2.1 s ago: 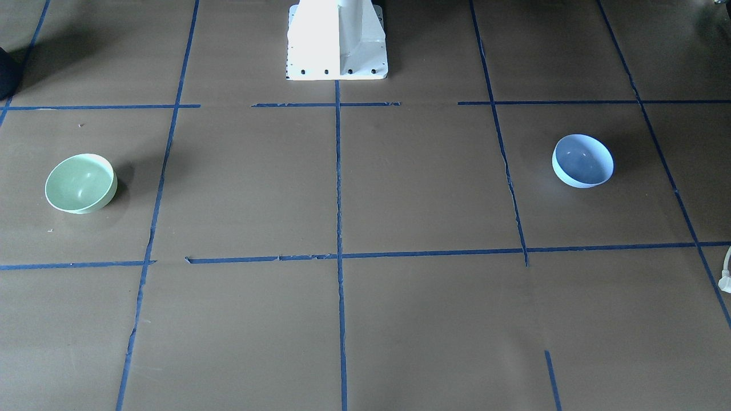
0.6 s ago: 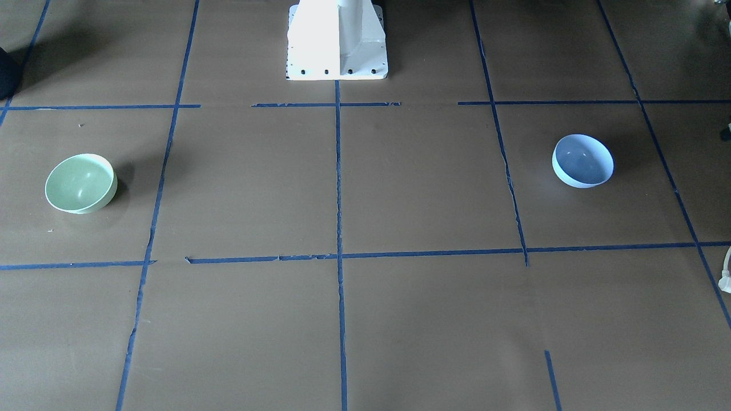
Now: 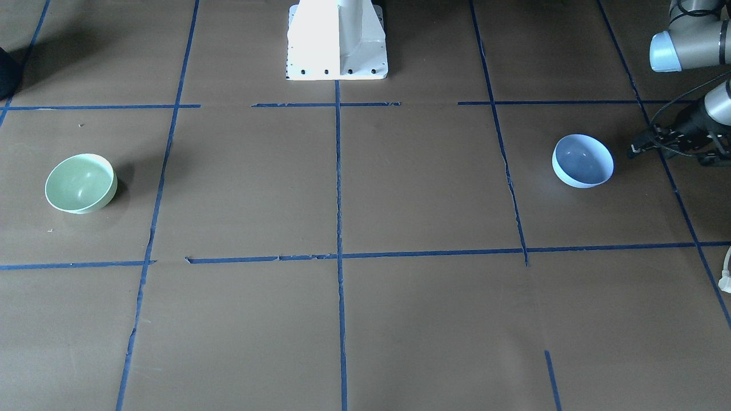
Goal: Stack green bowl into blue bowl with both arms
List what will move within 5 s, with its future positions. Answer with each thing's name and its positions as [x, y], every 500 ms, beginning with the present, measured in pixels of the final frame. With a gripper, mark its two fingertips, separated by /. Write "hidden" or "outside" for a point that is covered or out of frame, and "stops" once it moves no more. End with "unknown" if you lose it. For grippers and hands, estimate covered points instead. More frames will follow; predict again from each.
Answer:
blue bowl: [583, 161] [566, 166] [549, 170] [489, 172] [413, 173] [338, 173] [334, 177] stops
green bowl: [81, 184] [81, 184] [81, 184] [81, 184] [81, 184] [81, 184] [81, 184] [81, 184] [81, 184] [81, 184] [108, 179]
robot's left gripper: [662, 156]/[628, 156] [625, 158]/[594, 156] [580, 169]/[573, 169] [459, 174]/[458, 174] [363, 172]/[361, 172] [355, 176]/[353, 176] [359, 180]/[357, 180] [371, 183]/[352, 183] [391, 181]/[359, 180] [395, 183]/[362, 182] [399, 183]/[367, 181]
robot's right gripper: outside outside outside outside outside outside outside outside [7, 144]/outside [40, 167]/[1, 173] [80, 187]/[46, 191]

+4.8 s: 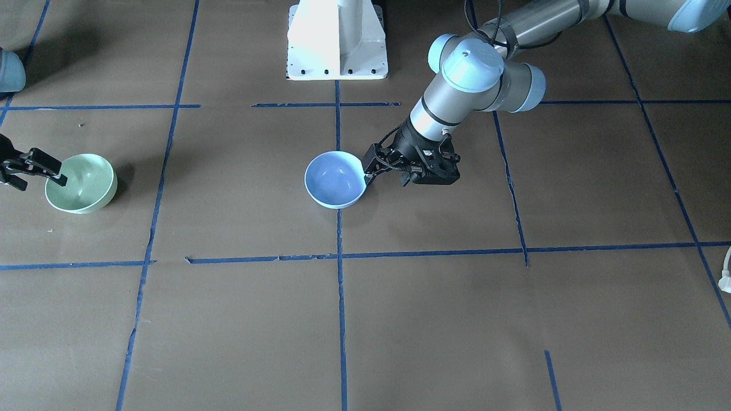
green bowl: [81, 184] [151, 172] [220, 161] [281, 153] [302, 162] [322, 170] [336, 176] stops
robot's left gripper: [398, 183]/[365, 182] [400, 182]/[367, 181] [405, 177]/[371, 174] [429, 167]/[395, 162] [435, 165]/[401, 160] [435, 164]/[401, 159] [434, 162]/[399, 157] [466, 176]/[431, 170] [602, 198]/[564, 189] outside/[721, 175] outside
robot's right gripper: [66, 182]/[30, 187] [86, 189]/[69, 191] [136, 172]/[133, 173] [280, 158]/[277, 158] [325, 160]/[322, 160] [323, 169]/[315, 168] [286, 168]/[256, 166] [139, 165]/[102, 166] [11, 179]/outside outside outside

